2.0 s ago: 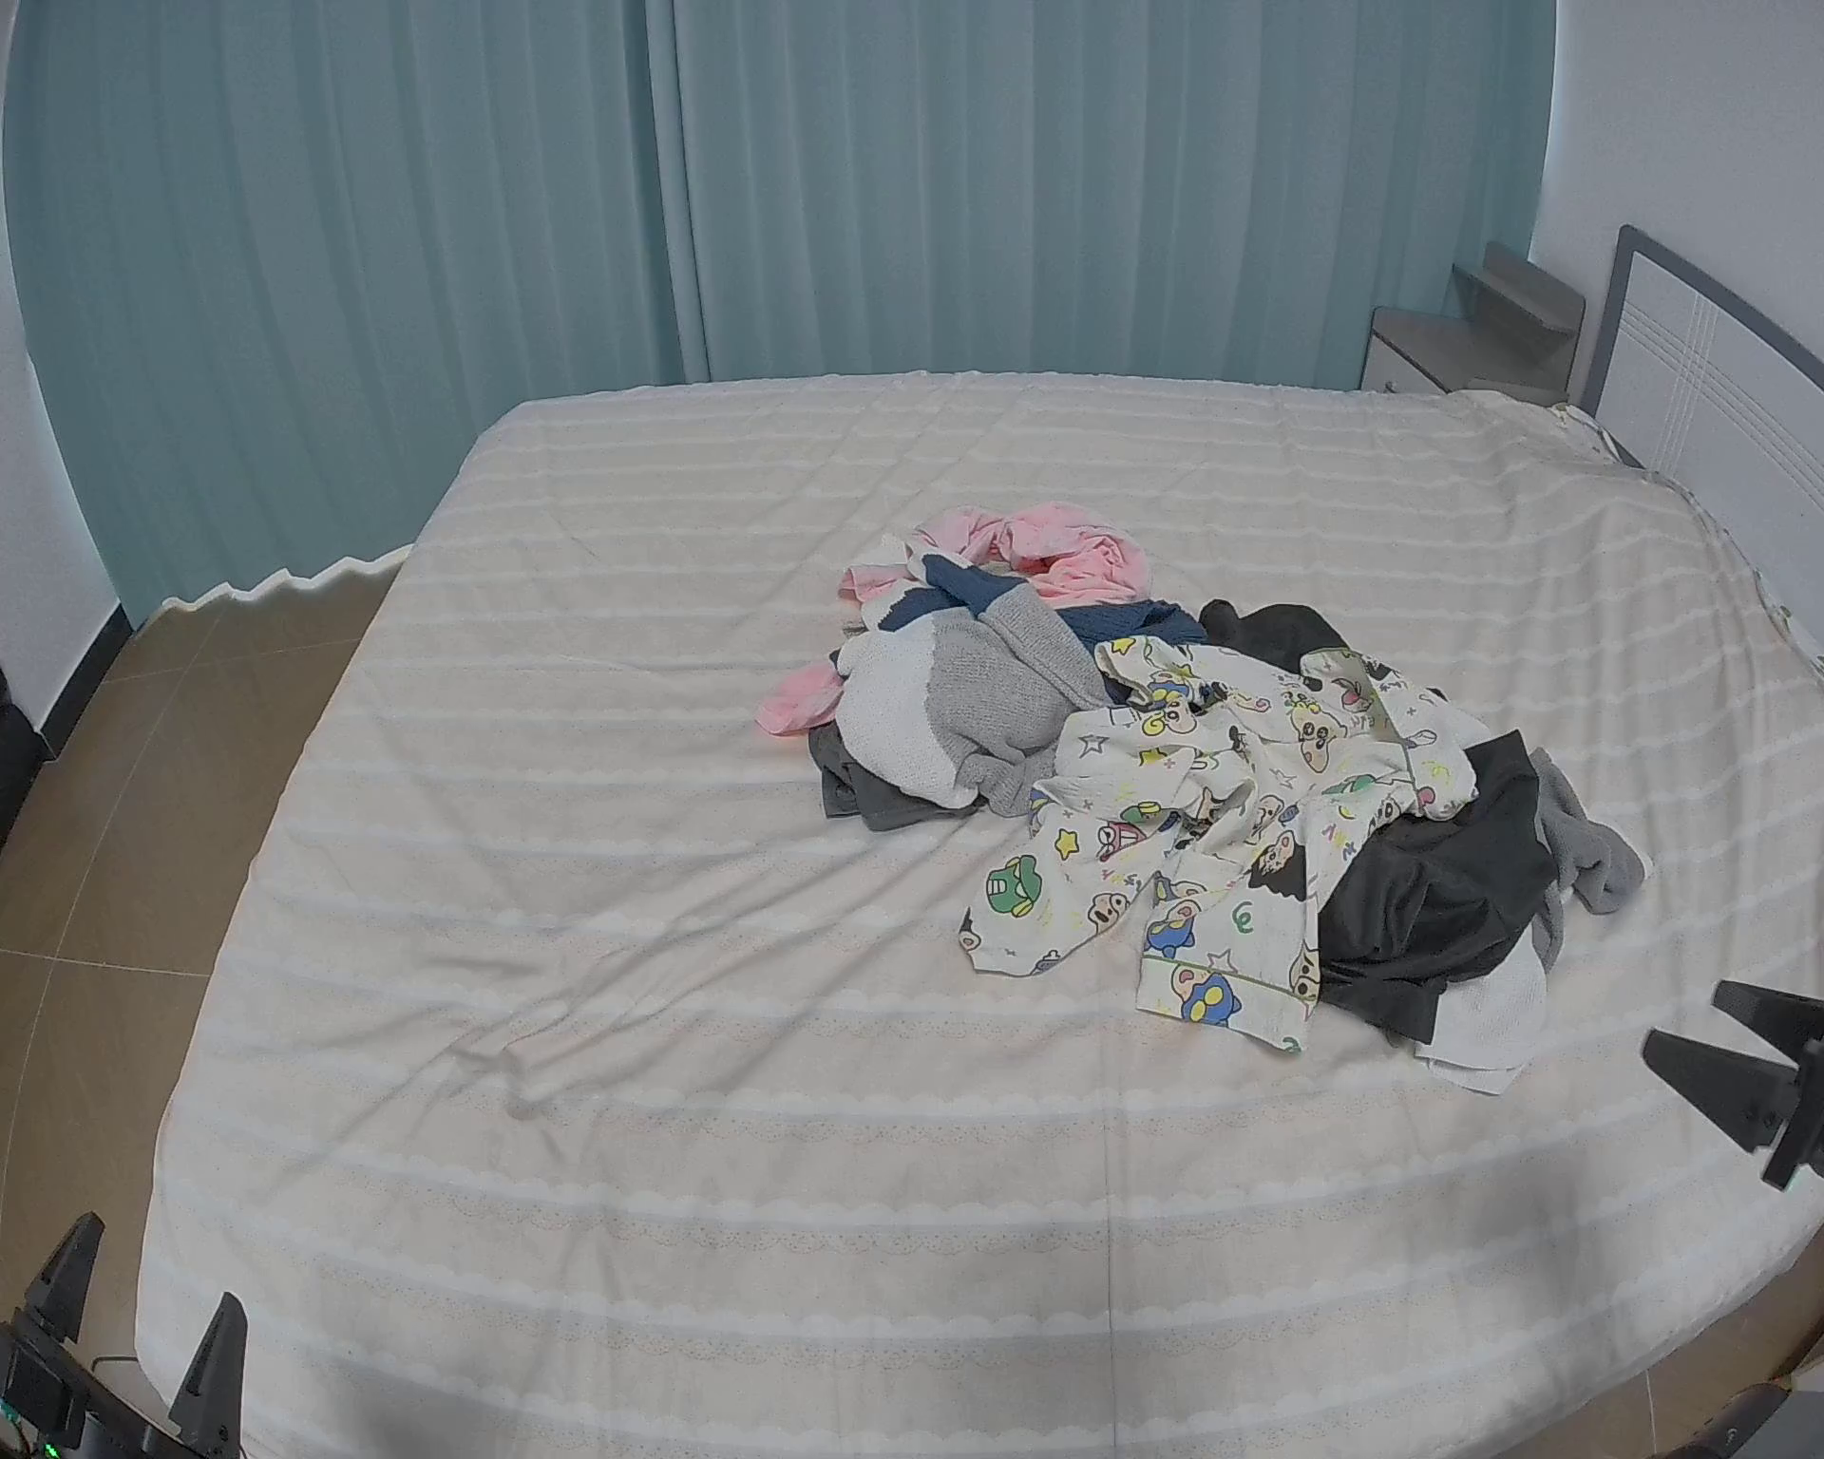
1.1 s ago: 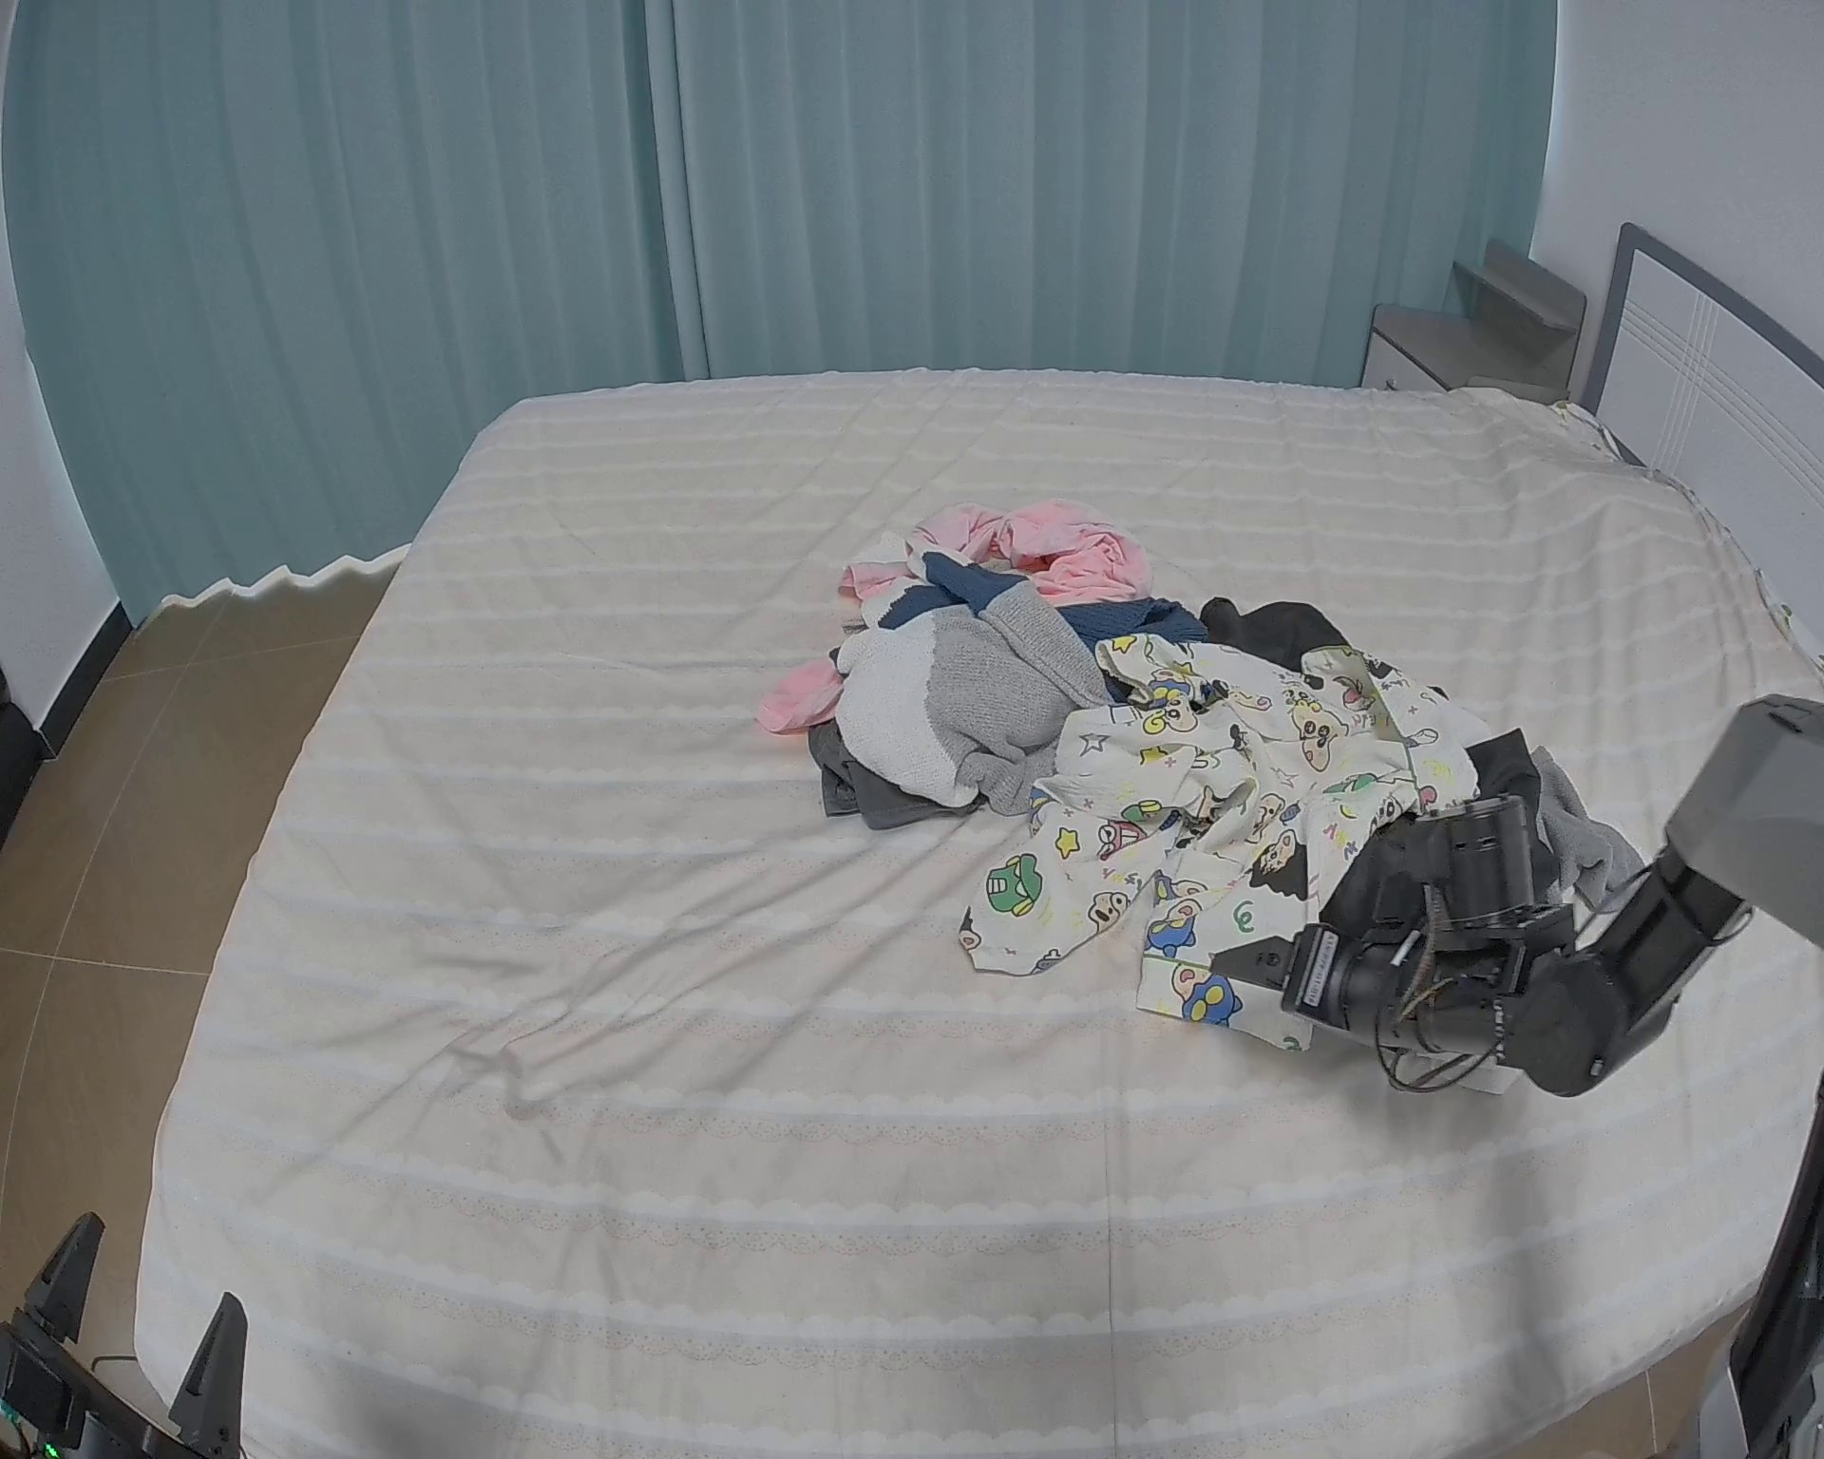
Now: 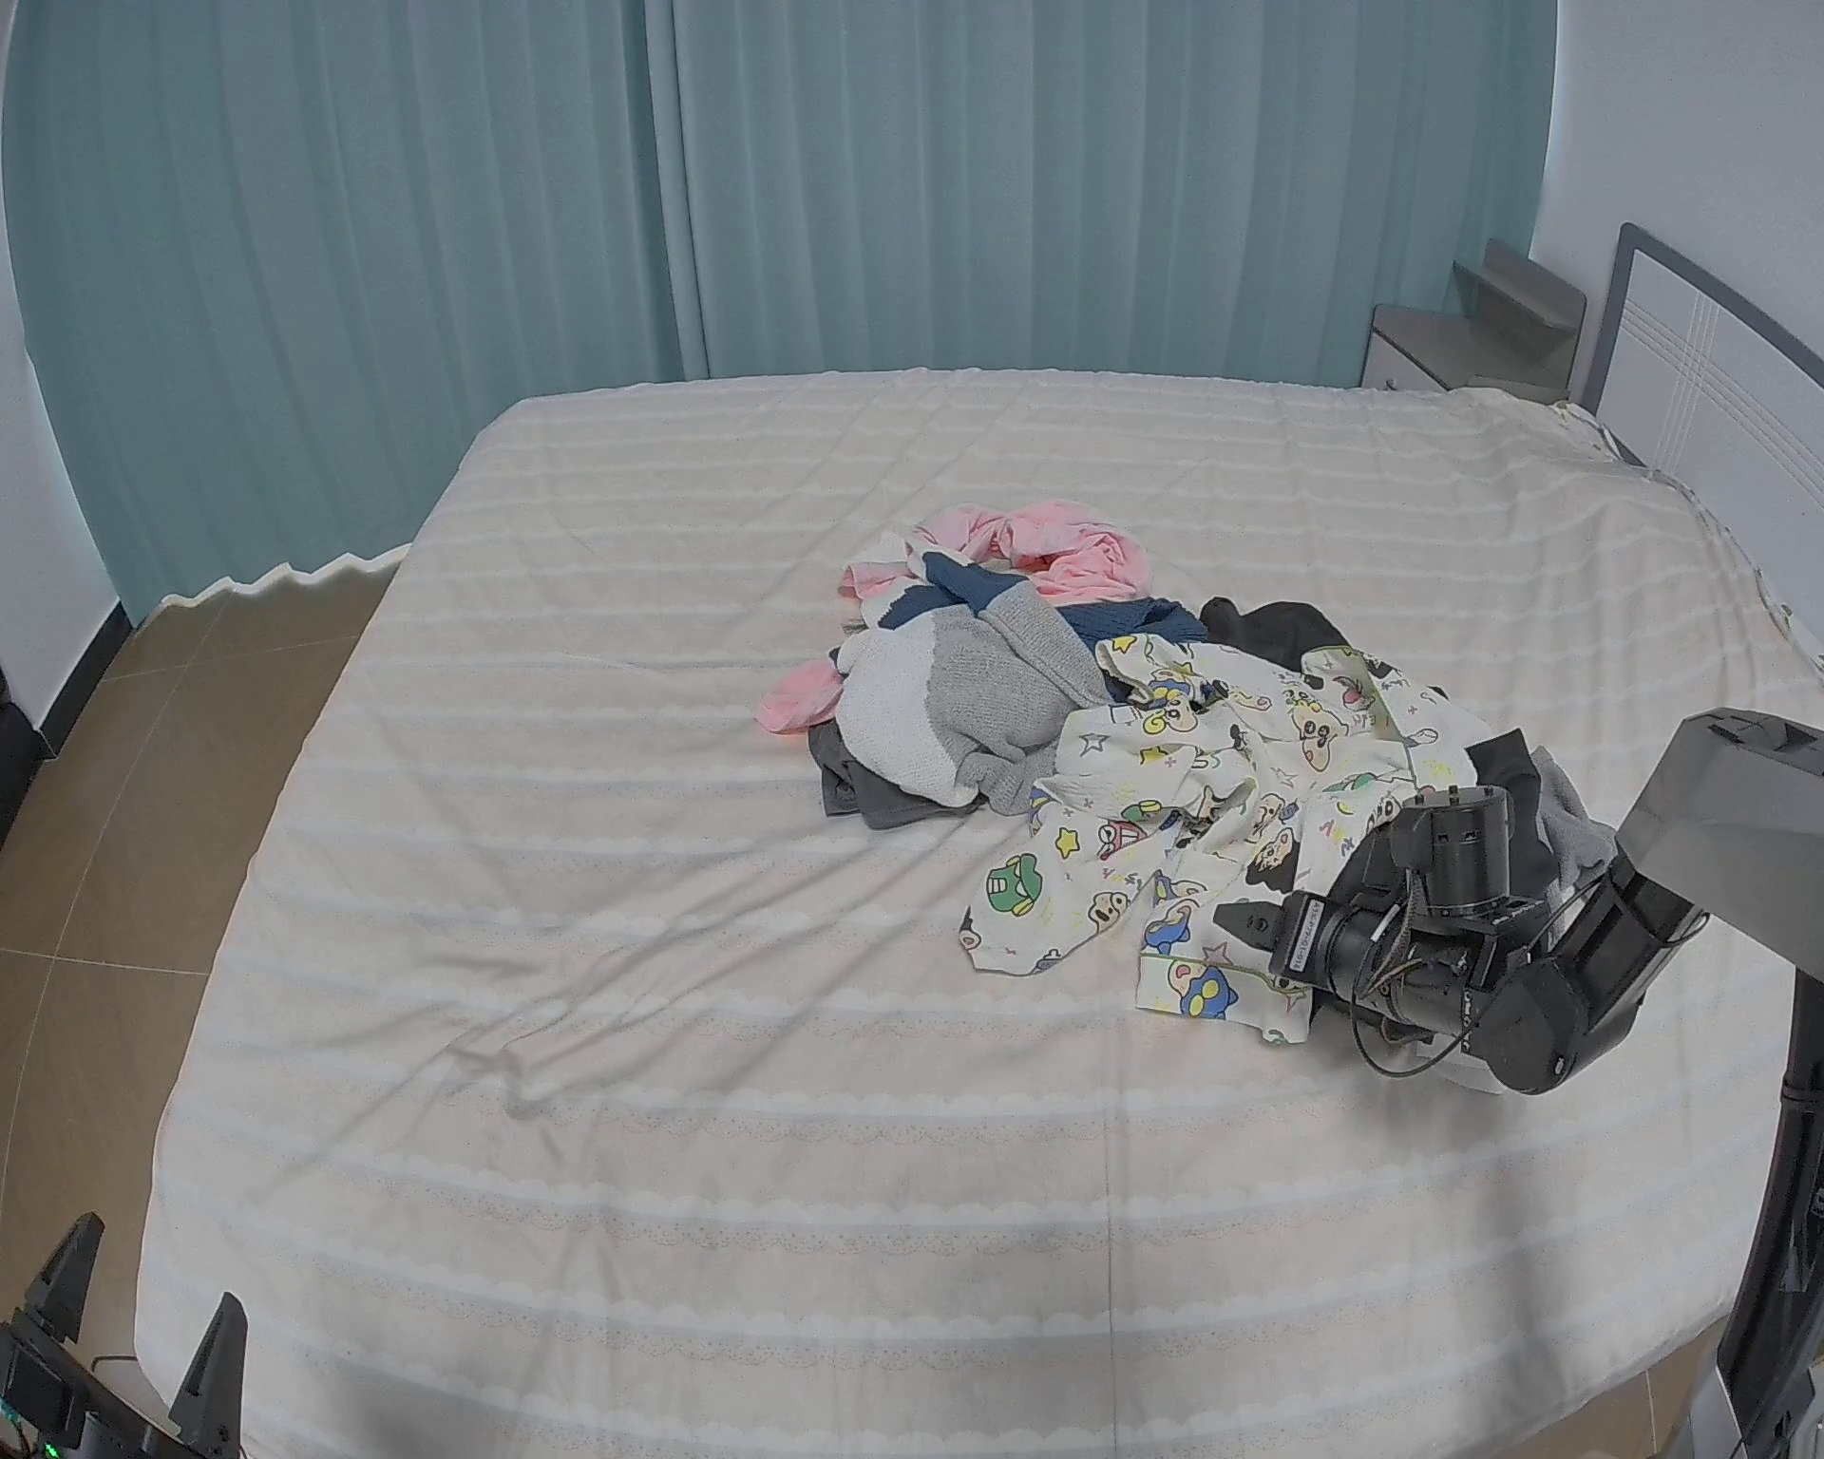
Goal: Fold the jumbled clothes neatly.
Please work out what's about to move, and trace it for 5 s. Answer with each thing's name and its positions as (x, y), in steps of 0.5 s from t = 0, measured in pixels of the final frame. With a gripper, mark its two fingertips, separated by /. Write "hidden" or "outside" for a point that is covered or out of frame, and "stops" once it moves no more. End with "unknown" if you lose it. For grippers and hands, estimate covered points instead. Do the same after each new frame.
white cartoon-print pajama shirt: (1226, 815) (1226, 815) (1226, 815) (1231, 815) (1254, 829) (1287, 849) (1354, 908) (1381, 946) (1232, 818) (1175, 783) (1162, 774)
robot's left gripper: (95, 1228)/(224, 1306) (95, 1228)/(224, 1306) (95, 1228)/(224, 1306) (95, 1228)/(224, 1306) (95, 1228)/(224, 1306) (94, 1225)/(224, 1306) (53, 1114)/(177, 1305) (385, 1241)/outside (610, 1269)/outside (722, 1072)/(845, 1240) (874, 1055)/(1010, 1175)
robot's right gripper: (1220, 899)/(1322, 931) (1182, 903)/(1286, 931) (1161, 922)/(1261, 945) (1228, 942)/(1233, 943) (1315, 965)/(1320, 967) (1470, 885)/(1473, 887) (1606, 783)/(1606, 785) (1651, 562)/(1647, 566) (1254, 245)/(1257, 254) (1116, 222)/(1121, 232) (1111, 180)/(1116, 192)

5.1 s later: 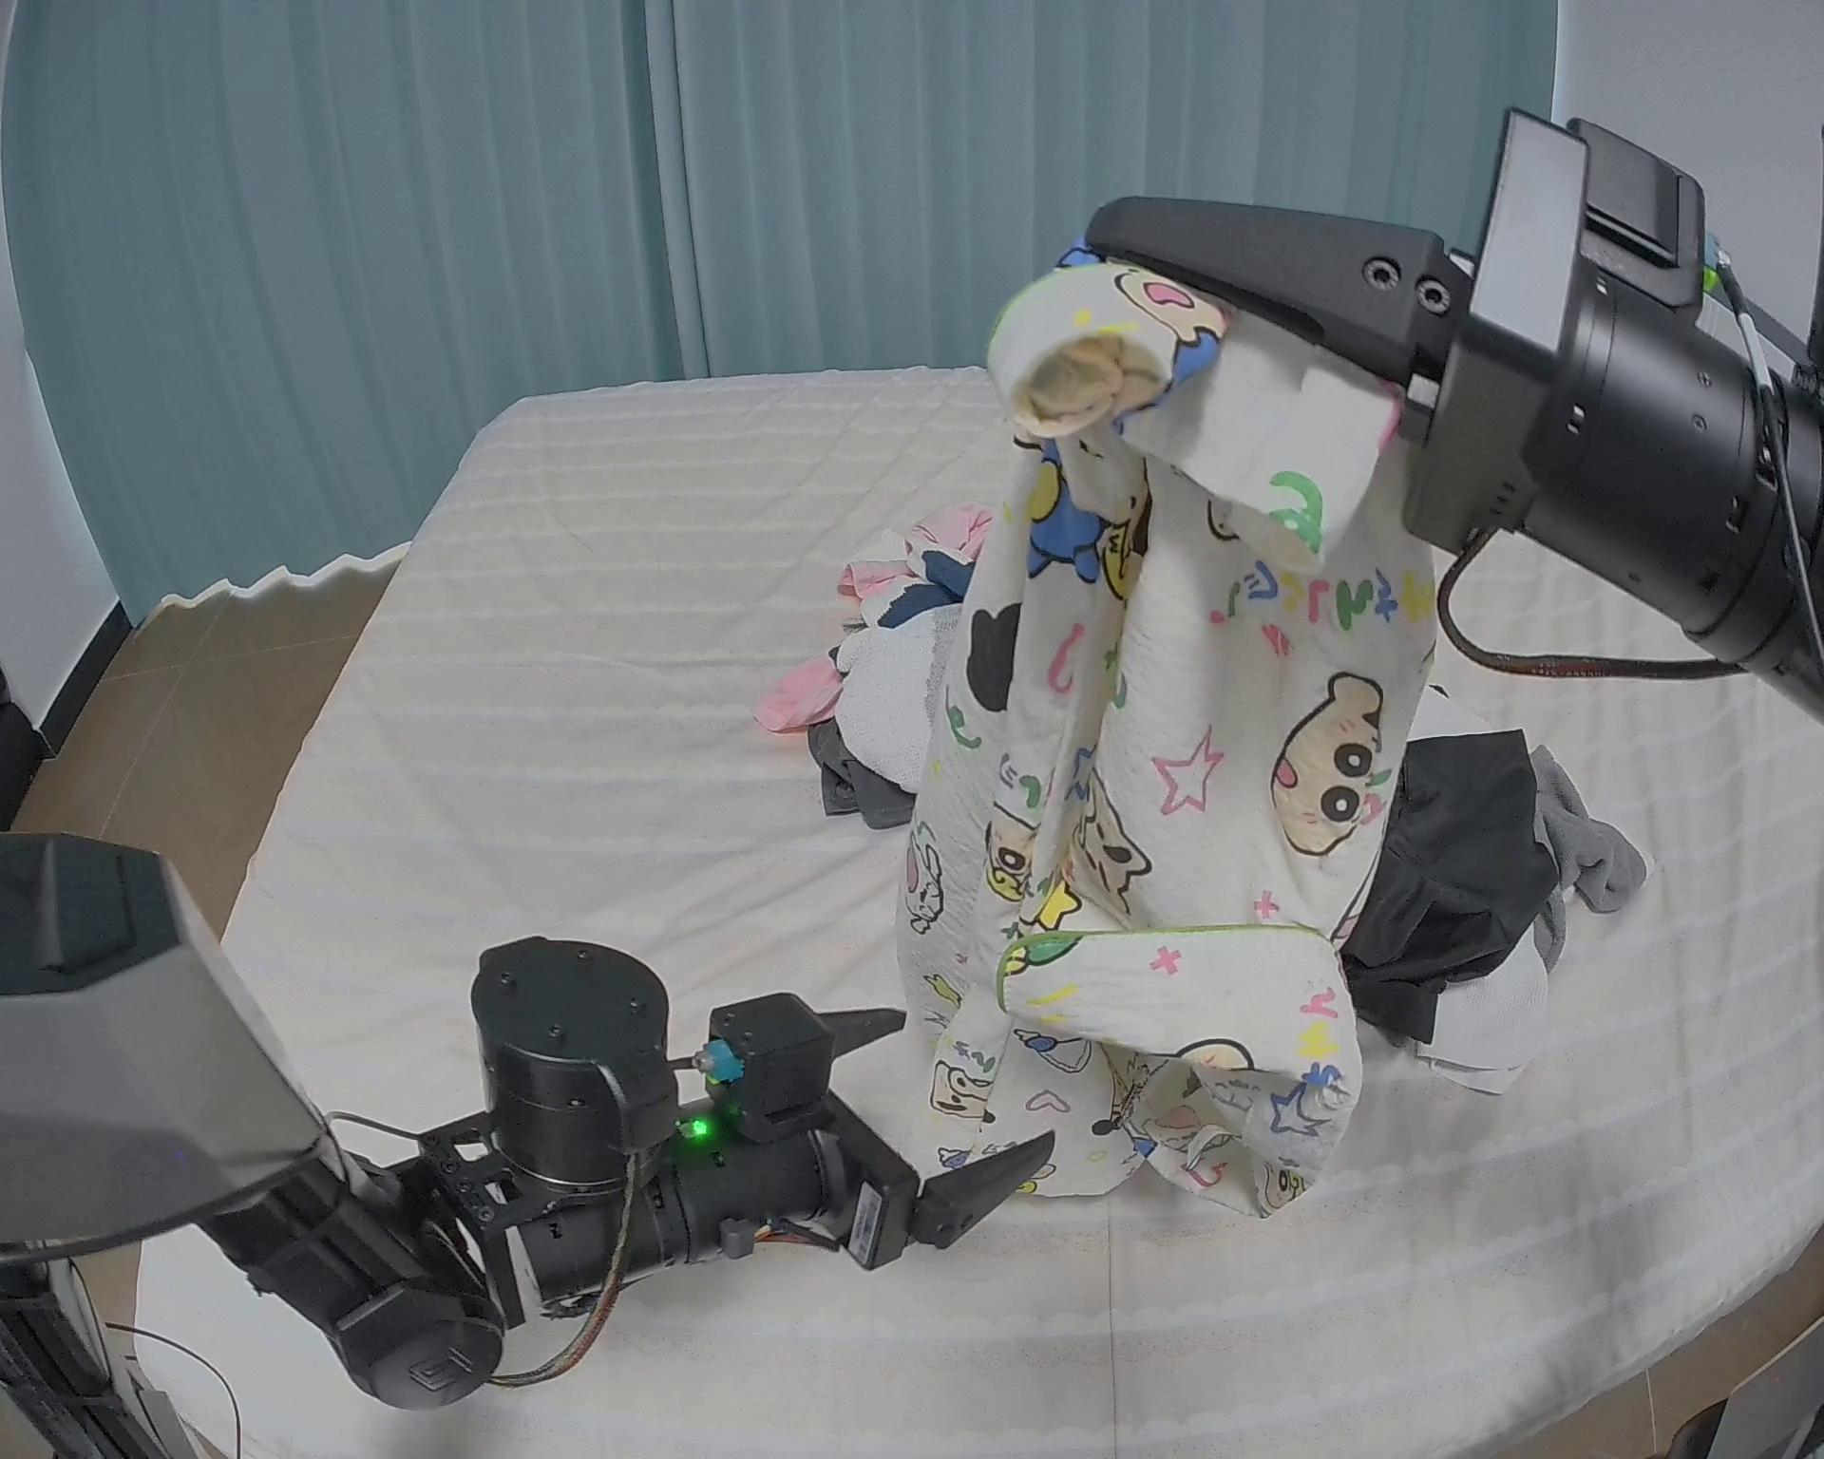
white cartoon-print pajama shirt: (1160, 772) (1171, 769) (1183, 767) (1187, 787) (1181, 799) (1116, 769) (1018, 729) (1009, 757) (999, 784) (990, 806) (981, 818)
robot's left gripper: (892, 1015)/(1036, 1132) (935, 1000)/(1074, 1104) (1020, 1040)/(1057, 1063) (993, 1014)/(1001, 1018) (758, 967)/(767, 970) (417, 776)/(424, 778) (275, 690)/(280, 692) (282, 776)/(288, 779) (264, 796)/(270, 799) (254, 813)/(260, 815) (252, 812)/(258, 815)
robot's right gripper: (1114, 173)/(1119, 185) (1134, 154)/(1138, 166) (1143, 163)/(1148, 175) (1289, 232)/(1292, 241) (1522, 289)/(1524, 297) (1639, 298)/(1639, 305) (1695, 312)/(1694, 320) (1679, 359)/(1677, 368) (1670, 395)/(1669, 403) (1666, 409)/(1664, 417) (1657, 420)/(1656, 428)

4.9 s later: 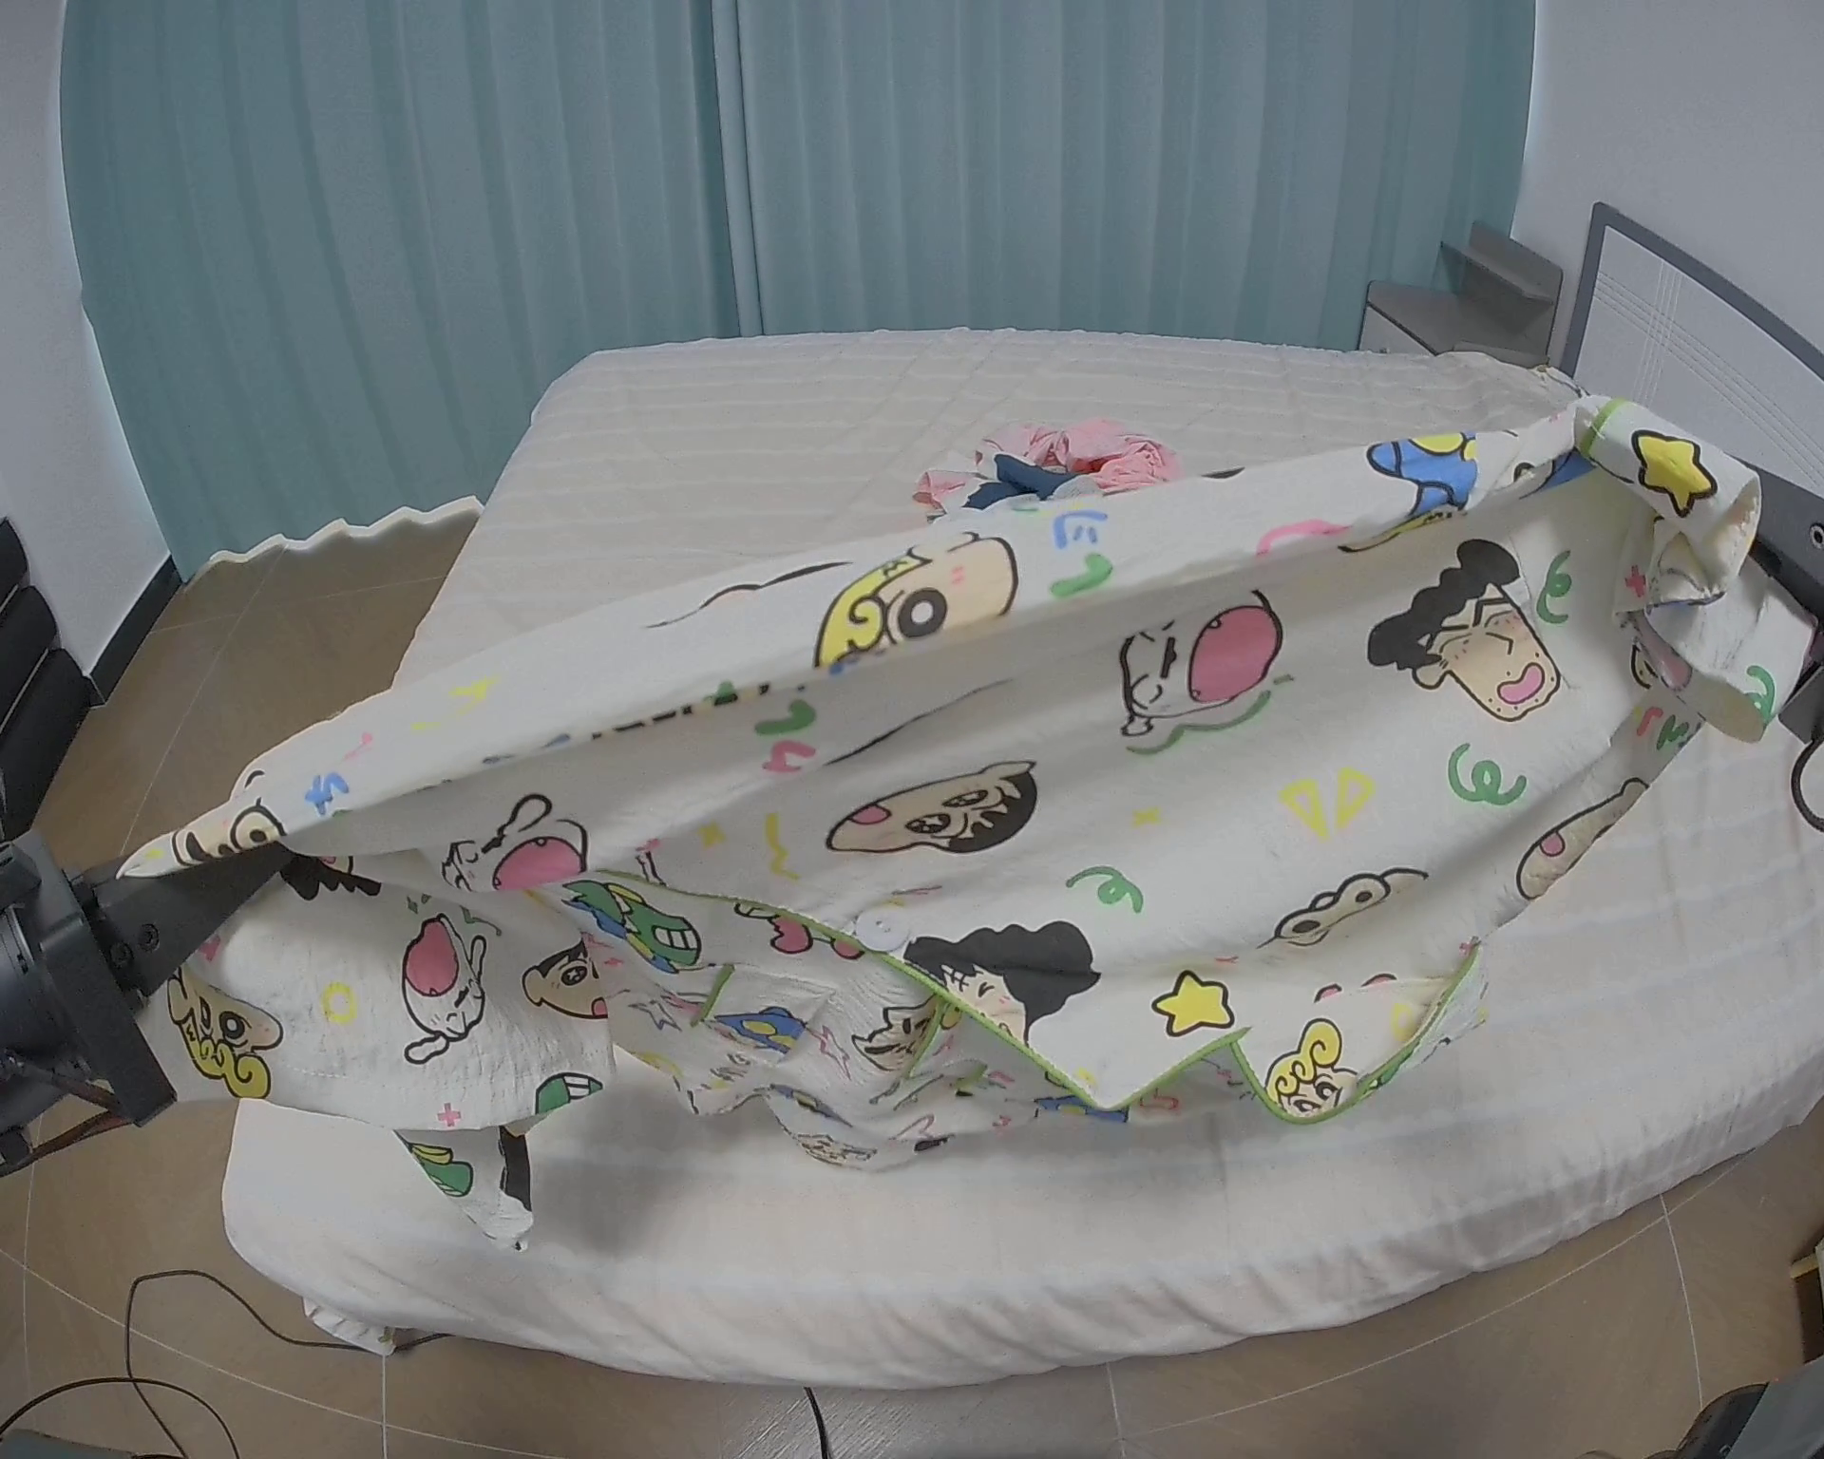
white cartoon-print pajama shirt: (983, 806) (975, 847) (974, 816) (973, 819) (974, 833) (977, 836) (975, 840) (985, 838) (998, 835) (1012, 865) (1027, 1032)
robot's left gripper: (255, 820)/(260, 823) (248, 795)/(254, 797) (255, 805)/(261, 807) (260, 810)/(265, 812) (264, 822)/(270, 824) (268, 834)/(274, 836) (268, 834)/(274, 836) (269, 838)/(275, 840) (270, 842)/(276, 844) (263, 871)/(269, 873) (241, 1024)/(246, 1030)
robot's right gripper: (1659, 416)/(1658, 424) (1647, 437)/(1646, 444) (1644, 443)/(1643, 451) (1642, 448)/(1641, 456) (1639, 452)/(1638, 460) (1640, 450)/(1639, 458) (1642, 447)/(1641, 455) (1642, 448)/(1641, 456) (1644, 447)/(1642, 455) (1716, 405)/(1714, 413) (1813, 477)/(1809, 485)

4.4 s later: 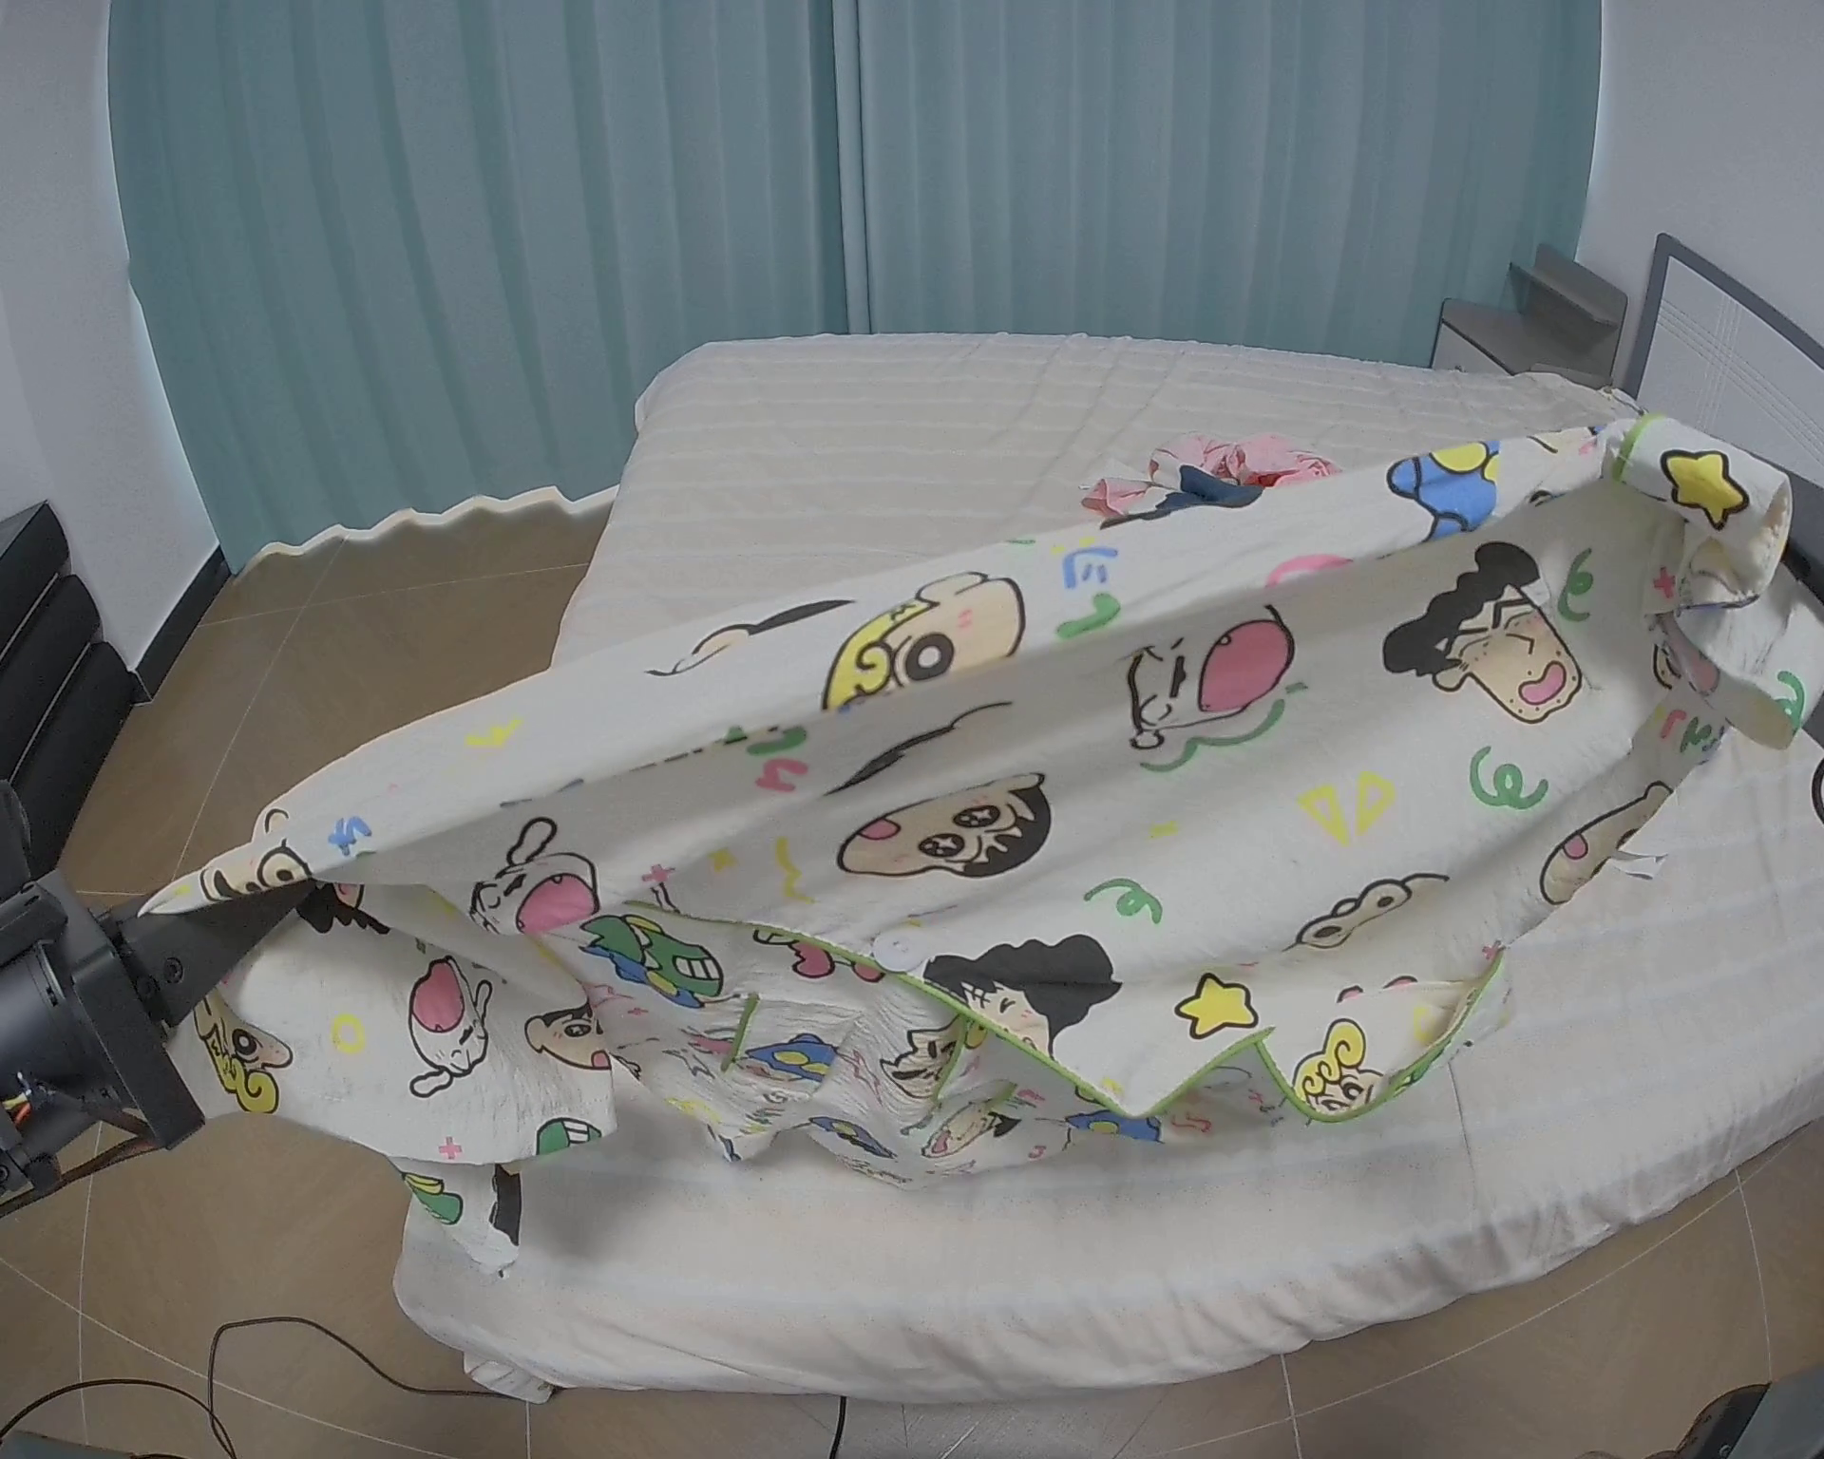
white cartoon-print pajama shirt: (1009, 832) (1024, 999) (1040, 1165) (1040, 1236) (1026, 1180) (992, 1158) (969, 1146) (961, 1147) (954, 1148) stops
robot's left gripper: (271, 859)/(277, 861) (230, 957)/(235, 961) (337, 1255)/(343, 1263) (416, 1303)/(422, 1310) (529, 1177)/(536, 1182) (631, 1085)/(638, 1087) (658, 1032)/(666, 1033) (674, 1012)/(681, 1011) (661, 975)/(668, 974) (660, 955)/(667, 955) (674, 960)/(685, 958)
robot's right gripper: (1691, 411)/(1690, 419) (1812, 439)/(1808, 448) (1706, 753)/(1704, 757) (1553, 889)/(1554, 892) (1477, 852)/(1480, 856) (1368, 781)/(1372, 785) (1275, 805)/(1279, 809) (1242, 814)/(1246, 817) (1217, 806)/(1221, 809) stops

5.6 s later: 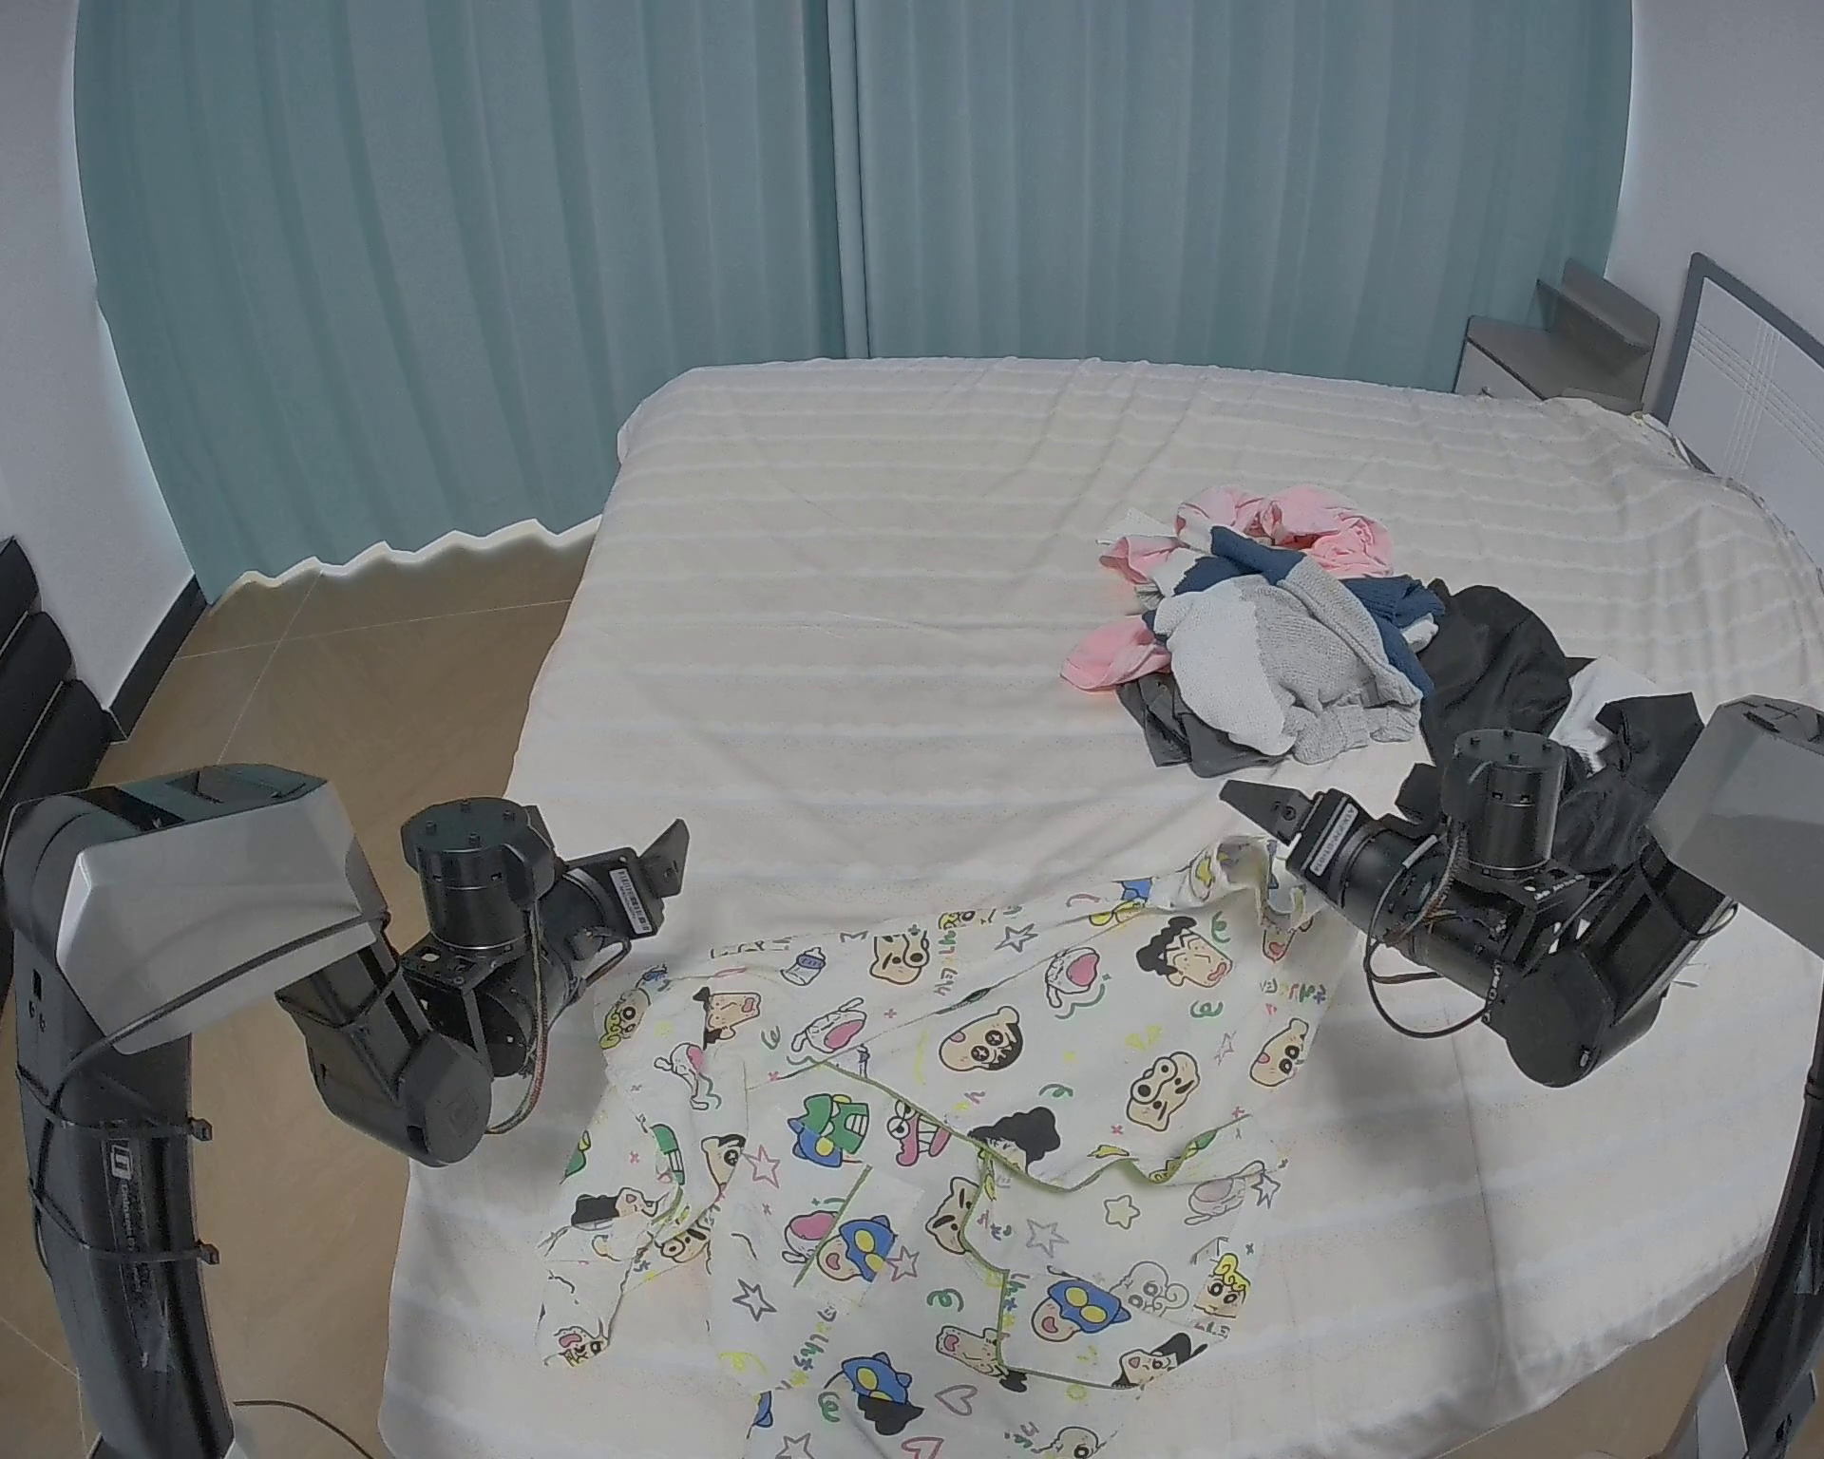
white cartoon-print pajama shirt: (943, 1157) (943, 1160) (943, 1160) (943, 1160) (943, 1160) (940, 1158) (926, 1149) (902, 1125) (884, 1095) stops
robot's left gripper: (548, 855)/(666, 824) (564, 1013)/(667, 980) (551, 1088)/(645, 1018) (579, 1054)/(668, 978) (593, 1076)/(684, 1003) (619, 1038)/(647, 1016) (616, 970)/(621, 967) (591, 861)/(595, 859) (601, 730)/(605, 728) (551, 715)/(617, 683) (501, 783)/(597, 745)
robot's right gripper: (1231, 777)/(1308, 843) (1313, 790)/(1381, 868) (1367, 834)/(1426, 923) (1365, 840)/(1416, 929) (1363, 854)/(1414, 941) (1358, 862)/(1410, 949) (1351, 873)/(1404, 958) stops

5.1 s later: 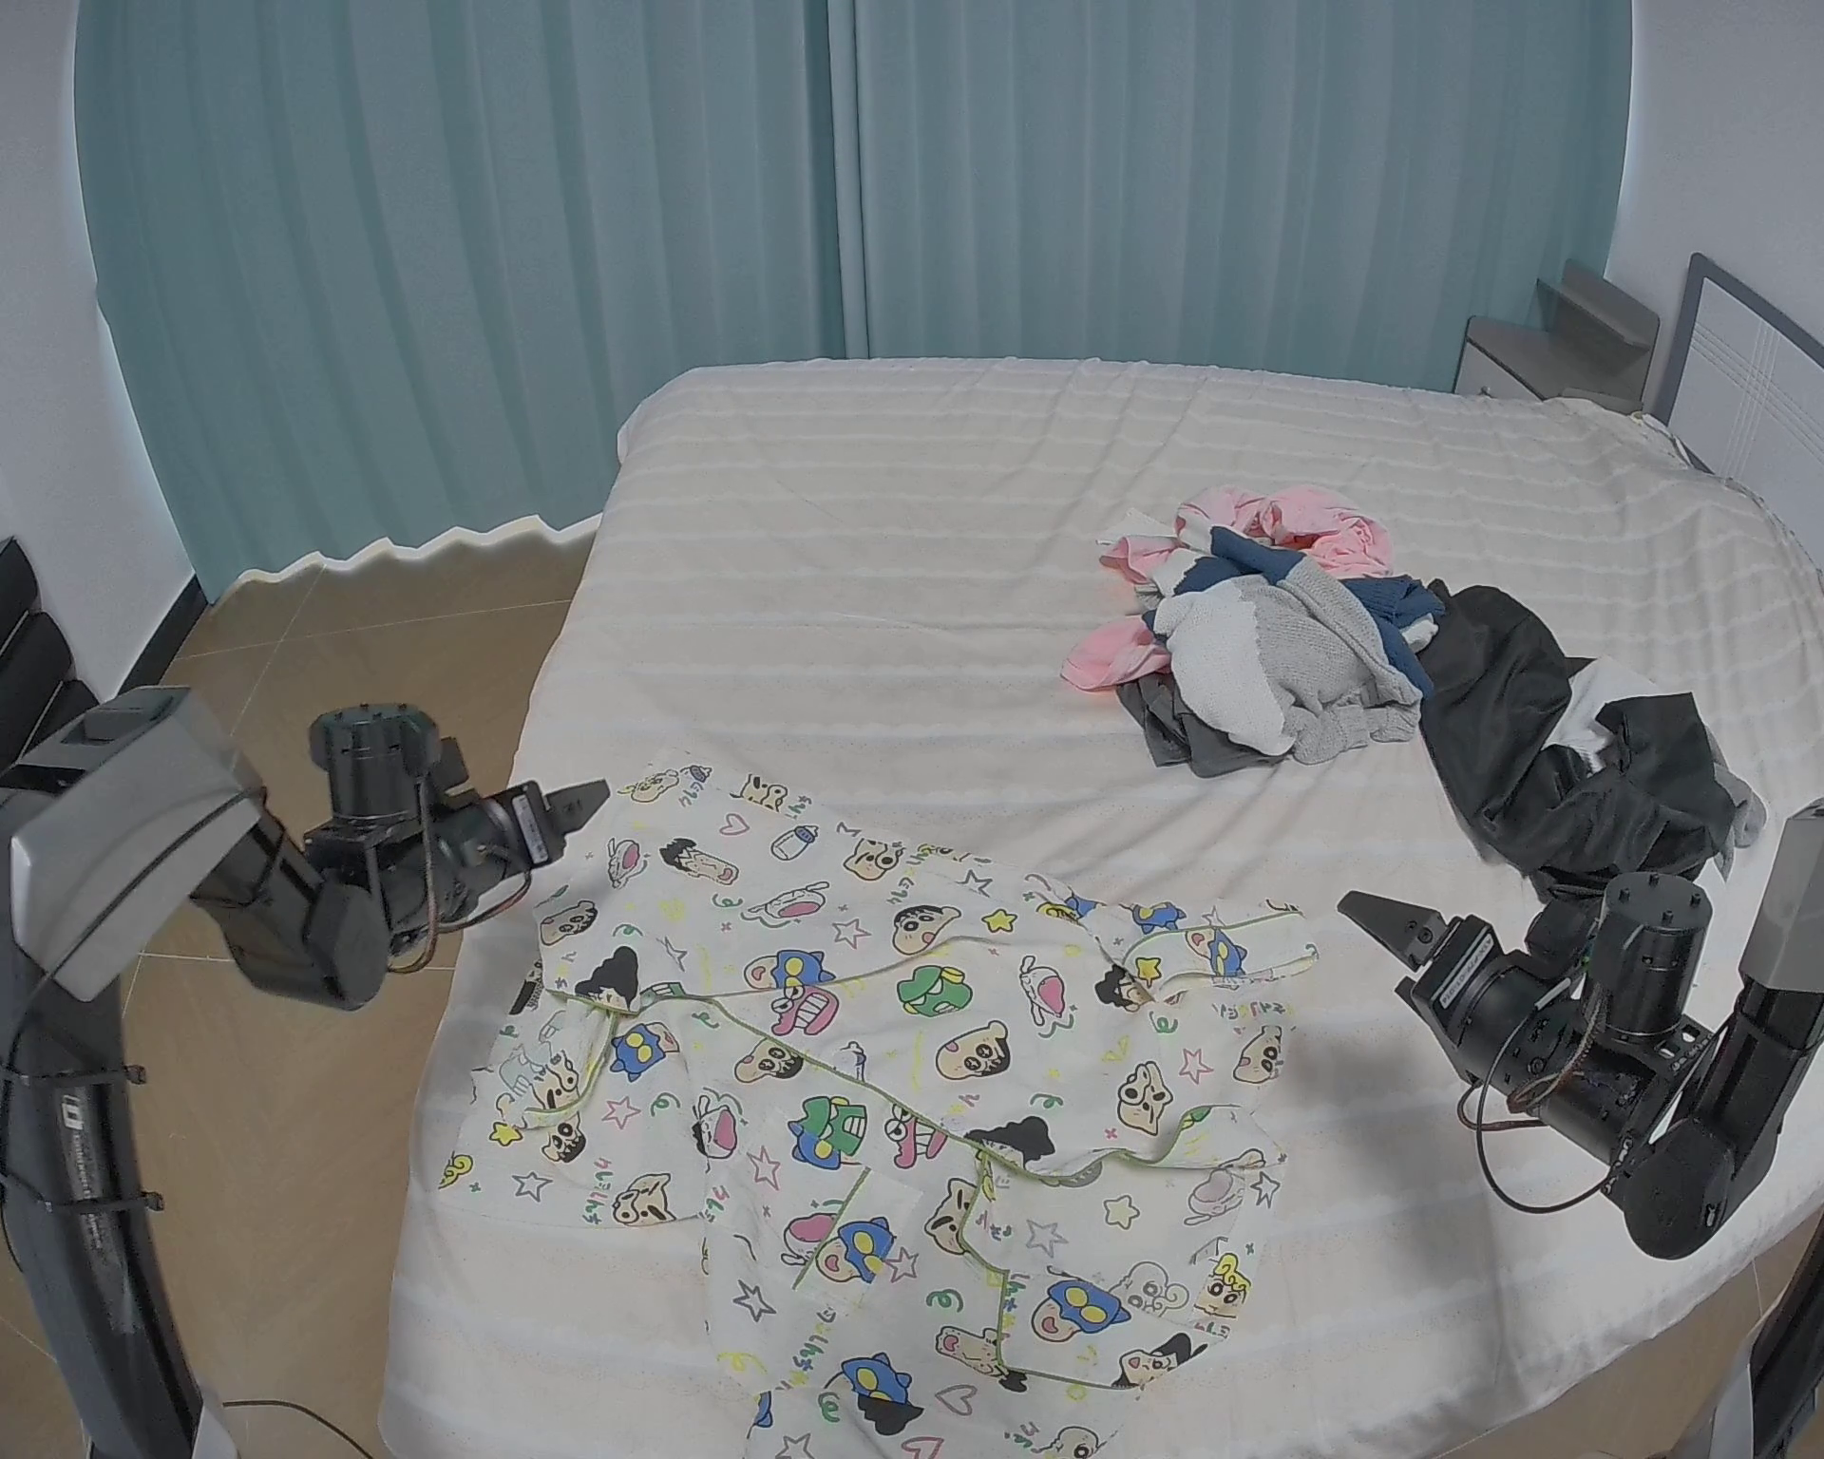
robot's left gripper: (491, 821)/(588, 787) (452, 1112)/(541, 1086) (488, 1150)/(535, 1032) (514, 1147)/(574, 1039) (507, 1152)/(571, 1049) (521, 1133)/(560, 1071) (529, 1109)/(533, 1103) (495, 995)/(499, 989) (467, 910)/(472, 906) (455, 941)/(466, 931) (393, 1019)/(483, 948)

